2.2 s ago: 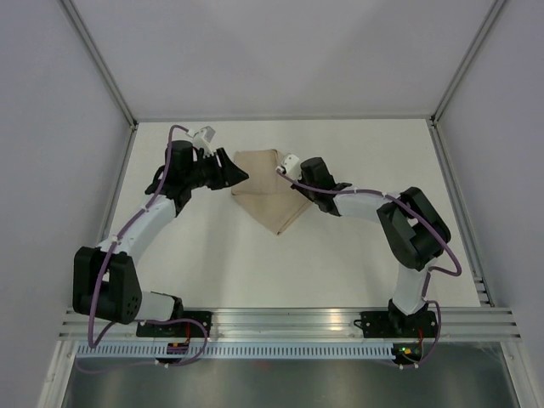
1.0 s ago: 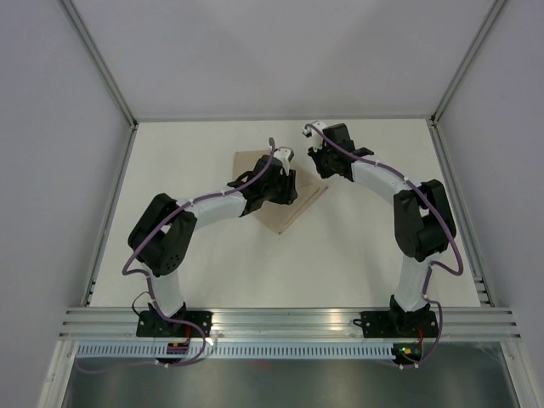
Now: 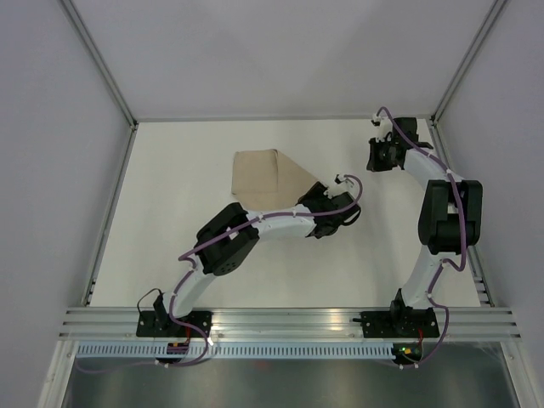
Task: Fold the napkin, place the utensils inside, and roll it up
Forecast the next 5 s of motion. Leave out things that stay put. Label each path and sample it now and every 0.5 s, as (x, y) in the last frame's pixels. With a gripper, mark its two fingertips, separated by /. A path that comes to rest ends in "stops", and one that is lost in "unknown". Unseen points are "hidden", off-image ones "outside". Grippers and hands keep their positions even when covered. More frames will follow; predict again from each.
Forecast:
beige cloth napkin: (274, 187) (274, 187) (274, 187) (274, 187) (274, 187) (279, 191) (293, 206) (295, 212) stops
robot's left gripper: (301, 199)/(313, 208) (299, 202)/(310, 211) (301, 204)/(308, 210) (302, 205)/(305, 207) (304, 206)/(304, 206) (309, 211)/(309, 211) (315, 237)/(315, 237) (310, 235)/(310, 235) stops
robot's right gripper: (368, 168)/(369, 167) (373, 171)/(374, 171) (377, 173)/(378, 173) (377, 176)/(377, 176) (378, 176)/(378, 176) (377, 176)/(377, 176) (374, 183)/(374, 183) (348, 201)/(349, 199) (329, 231)/(330, 222) (319, 238)/(319, 223) (313, 240)/(312, 226)

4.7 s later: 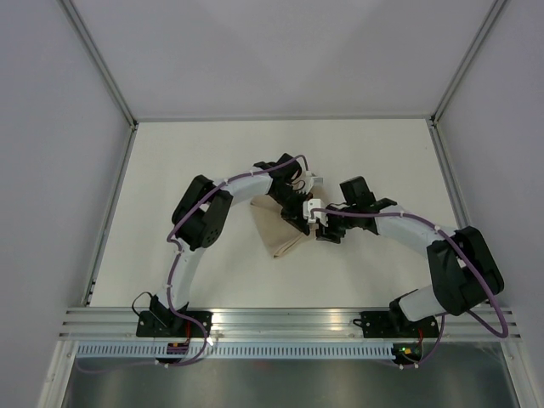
robot's left gripper: (308, 234)/(308, 234) (308, 234)/(308, 234) (307, 233)/(307, 233) (301, 232)/(306, 232) (284, 219)/(292, 218) (263, 201)/(275, 202) (288, 218)/(301, 228) (297, 223)/(306, 236) (297, 226)/(303, 235) (300, 233)/(301, 235) (300, 233)/(300, 233)
robot's right gripper: (316, 238)/(316, 223) (312, 241)/(311, 228) (311, 233)/(310, 230) (309, 232)/(309, 232) (311, 233)/(311, 233) (313, 231)/(313, 231) (310, 236)/(310, 236) stops

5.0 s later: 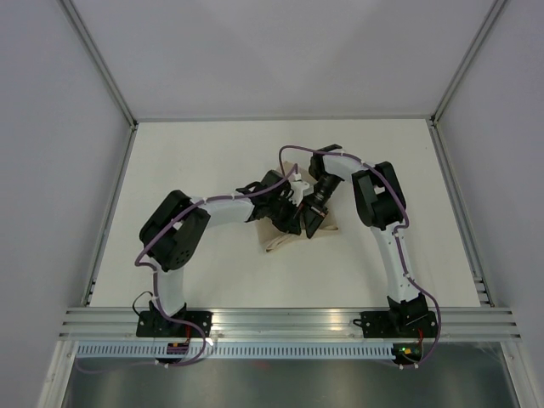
robot's left gripper: (300, 233)/(300, 233) (307, 230)/(307, 230) (308, 224)/(308, 224) (300, 236)/(300, 236) (297, 242)/(297, 242) (296, 245)/(296, 245) (295, 247)/(295, 247) (295, 248)/(295, 248) (296, 244)/(298, 243) (291, 236)/(297, 234) (289, 218)/(299, 223)
robot's right gripper: (308, 237)/(308, 236) (312, 231)/(316, 228) (313, 223)/(320, 217) (310, 208)/(317, 204) (316, 197)/(323, 189) (310, 239)/(310, 222) (303, 250)/(301, 234) (302, 243)/(302, 240) (305, 238)/(305, 238) (307, 237)/(307, 237) (308, 241)/(309, 241)

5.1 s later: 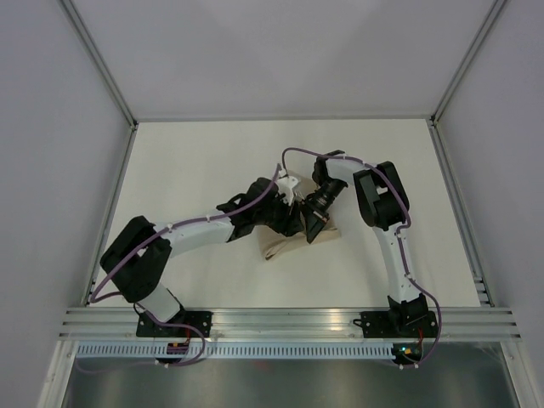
beige cloth napkin: (295, 215) (294, 215) (294, 215) (297, 216) (301, 219) (301, 224) (301, 228) stops
robot's left gripper: (292, 221)/(303, 228) (293, 236)/(301, 251) (298, 239)/(301, 245) (301, 243)/(302, 244) (306, 246)/(306, 246) (305, 253)/(306, 254) (306, 256)/(306, 257) stops
robot's right gripper: (308, 242)/(308, 241) (308, 243)/(308, 243) (308, 244)/(309, 244) (309, 244)/(310, 244) (311, 226)/(314, 222) (325, 207)/(331, 198) (325, 249)/(326, 232) (321, 268)/(319, 252) (314, 269)/(312, 256) (313, 261)/(312, 256) (312, 258)/(311, 257)

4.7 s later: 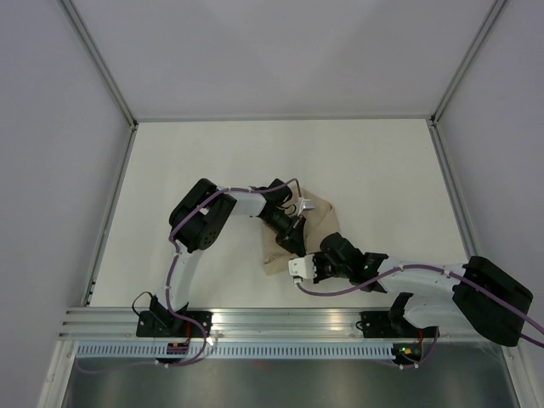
beige cloth napkin: (301, 232) (307, 227) (311, 223) (313, 220) (315, 218) (317, 216) (321, 213) (324, 213) stops
robot's left gripper: (304, 259)/(305, 259) (302, 253)/(305, 252) (296, 238)/(301, 238) (276, 210)/(285, 209) (271, 216)/(280, 215) (277, 220)/(283, 219) (269, 217)/(277, 217) (279, 210)/(292, 219) (284, 203)/(296, 211) (284, 219)/(298, 235) (304, 229)/(311, 251)
robot's right gripper: (312, 259)/(312, 258) (313, 255)/(313, 254) (313, 249)/(313, 249) (315, 247)/(315, 246) (316, 244)/(316, 244) (316, 243)/(316, 243) (322, 241)/(322, 241) (326, 239)/(326, 239) stops

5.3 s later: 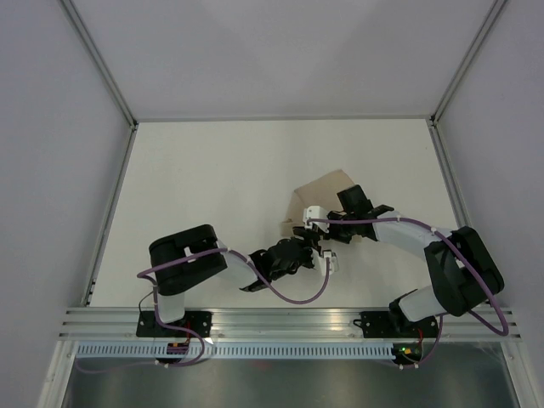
beige cloth napkin: (327, 210) (330, 207) (332, 205) (331, 205) (329, 211) (329, 214) (329, 215) (333, 218) (336, 221) stops
robot's left gripper: (318, 226)/(322, 245) (322, 231)/(323, 250) (323, 224)/(324, 242) (308, 216)/(312, 235) (316, 226)/(316, 246) (322, 237)/(321, 249) (325, 244)/(324, 247) (326, 248)/(325, 250) (328, 250)/(328, 253) stops
robot's right gripper: (328, 236)/(328, 236) (328, 235)/(328, 235) (331, 231)/(331, 231) (329, 234)/(329, 234) (331, 240)/(331, 240) (332, 245)/(332, 245) (332, 245)/(332, 245) (335, 251)/(337, 237) (344, 250)/(348, 232) (361, 224)/(366, 217) (368, 232)/(374, 228)

